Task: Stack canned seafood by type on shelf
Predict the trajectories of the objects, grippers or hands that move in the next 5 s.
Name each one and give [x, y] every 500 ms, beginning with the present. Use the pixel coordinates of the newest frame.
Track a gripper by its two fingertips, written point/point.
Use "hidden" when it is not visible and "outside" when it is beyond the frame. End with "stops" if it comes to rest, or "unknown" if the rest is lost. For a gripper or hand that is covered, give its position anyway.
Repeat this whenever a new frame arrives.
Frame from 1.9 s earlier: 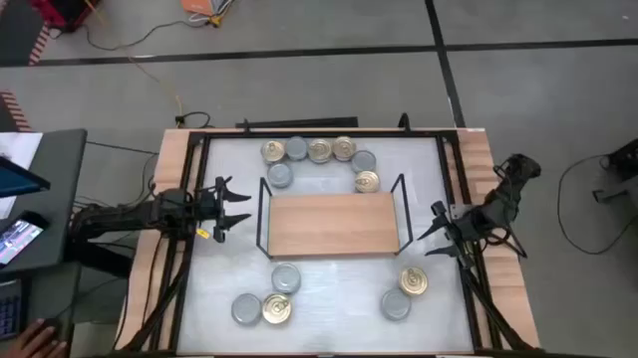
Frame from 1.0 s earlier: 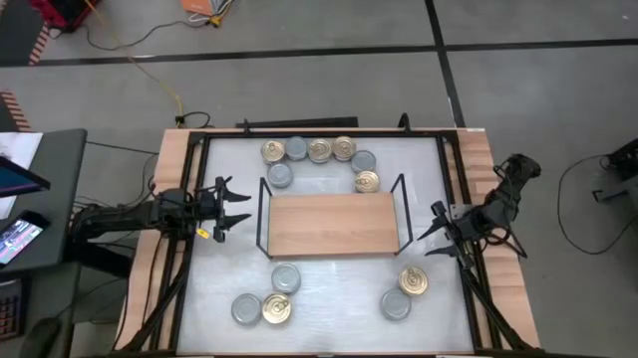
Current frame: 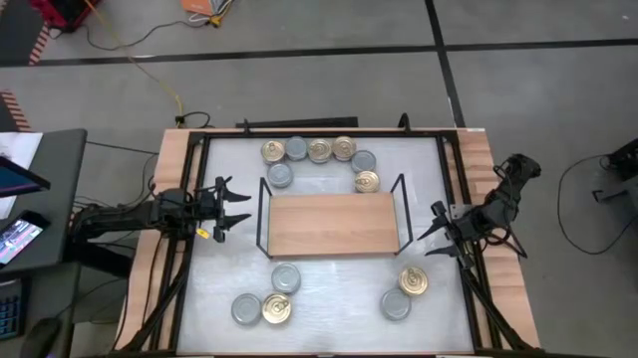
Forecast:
robot's left gripper: [252, 202]/[252, 217] [252, 202]/[252, 217] [251, 200]/[251, 214] [252, 200]/[251, 213] [246, 196]/[245, 211] [245, 198]/[243, 213] [241, 193]/[241, 208] stops
robot's right gripper: [424, 254]/[417, 240] [424, 254]/[417, 240] [424, 254]/[417, 240] [424, 254]/[417, 240] [438, 247]/[431, 230] [445, 219]/[440, 202] [408, 232]/[408, 222] [411, 236]/[411, 225] [421, 234]/[427, 226] [413, 199]/[422, 191] [405, 179]/[415, 171]

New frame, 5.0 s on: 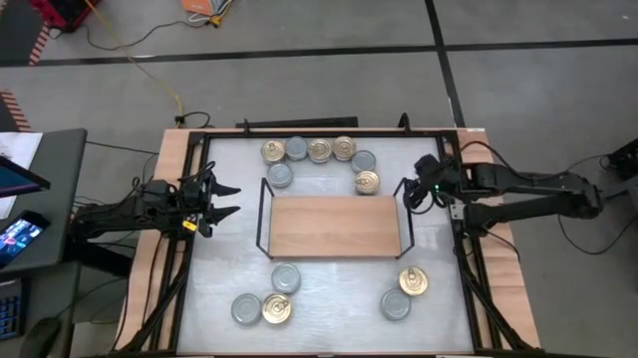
silver can: [364, 162] [364, 162] [364, 162] [364, 162] [364, 162] [364, 162] [370, 163] [375, 164] [380, 165] stops
robot's left gripper: [241, 192]/[241, 207] [239, 186]/[240, 201] [234, 179]/[236, 193] [242, 178]/[246, 192] stops
robot's right gripper: [405, 179]/[415, 171] [422, 170]/[433, 161] [395, 143]/[404, 136] [380, 137]/[390, 132] [375, 153]/[383, 148] [374, 157]/[379, 154] [377, 160]/[380, 158] [390, 159]/[392, 158] [392, 143]/[394, 142] [380, 156]/[385, 152] [388, 152]/[390, 151]

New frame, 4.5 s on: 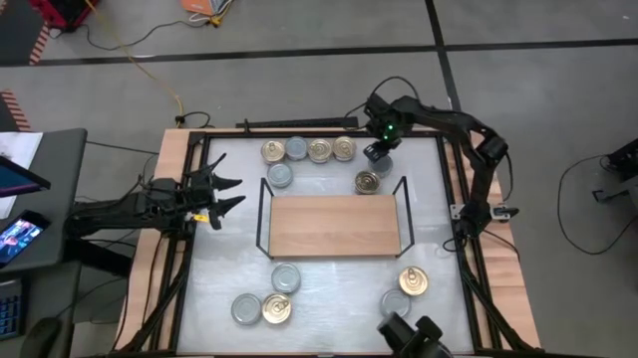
silver can: [380, 165] [384, 163] [387, 160] [387, 157] [385, 155] [389, 155] [396, 155] [399, 152] [400, 147] [396, 144] [395, 143]
robot's right gripper: [380, 156]/[385, 152] [388, 152]/[390, 151] [399, 154]/[400, 154] [397, 145]/[400, 144] [398, 152]/[403, 150] [396, 157]/[400, 156] [405, 159]/[405, 159] [409, 157]/[411, 157] [402, 143]/[412, 140] [384, 140]/[402, 134] [391, 141]/[409, 137]

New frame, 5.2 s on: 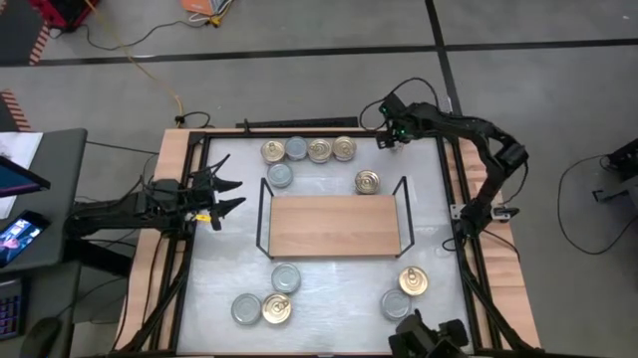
silver can: [395, 143] [387, 150] [379, 158] [372, 178] [364, 201] [360, 217] stops
robot's right gripper: [389, 141]/[406, 137] [392, 140]/[400, 137] [378, 152]/[384, 146] [350, 191]/[353, 180] [363, 220]/[364, 210] [361, 232]/[366, 214] [357, 210]/[364, 191] [362, 177]/[371, 164] [369, 172]/[378, 162] [371, 174]/[377, 168] [375, 176]/[379, 172]

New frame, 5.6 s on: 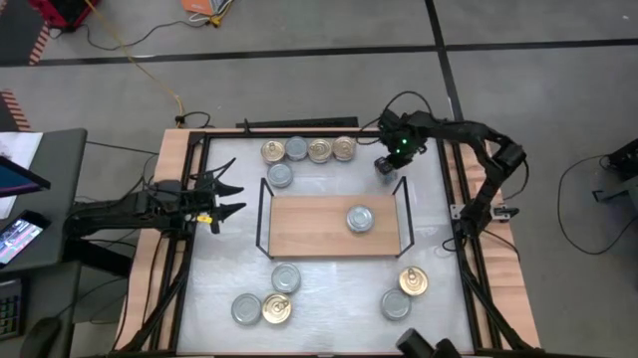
gold pull-tab can: [386, 172] [385, 168] [385, 168] hidden hidden [330, 202] [305, 211] [304, 217] stops
robot's right gripper: [394, 169]/[394, 169] [397, 148]/[402, 146] [378, 165]/[394, 154] [383, 175]/[395, 166] [364, 174]/[369, 163] [316, 204]/[315, 190] [306, 225]/[305, 205] [314, 224]/[317, 200] [347, 172]/[358, 155] [343, 152]/[354, 139] [339, 141]/[352, 133]

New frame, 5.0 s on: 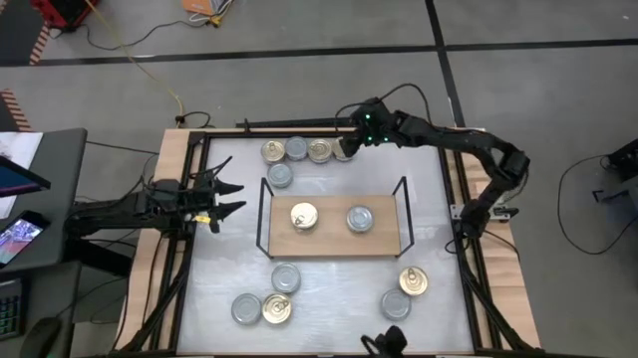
gold pull-tab can: [344, 149] [344, 149] [344, 149] [350, 151] [359, 153] [369, 156] hidden hidden [382, 138] stops
robot's right gripper: [339, 141]/[352, 133] [343, 142]/[356, 136] [353, 147]/[365, 142] [354, 145]/[360, 143] [361, 153]/[364, 151] [374, 160]/[375, 159] [368, 153]/[374, 142] [364, 153]/[365, 136] [373, 148]/[368, 127] [378, 148]/[372, 128] [385, 147]/[380, 132]

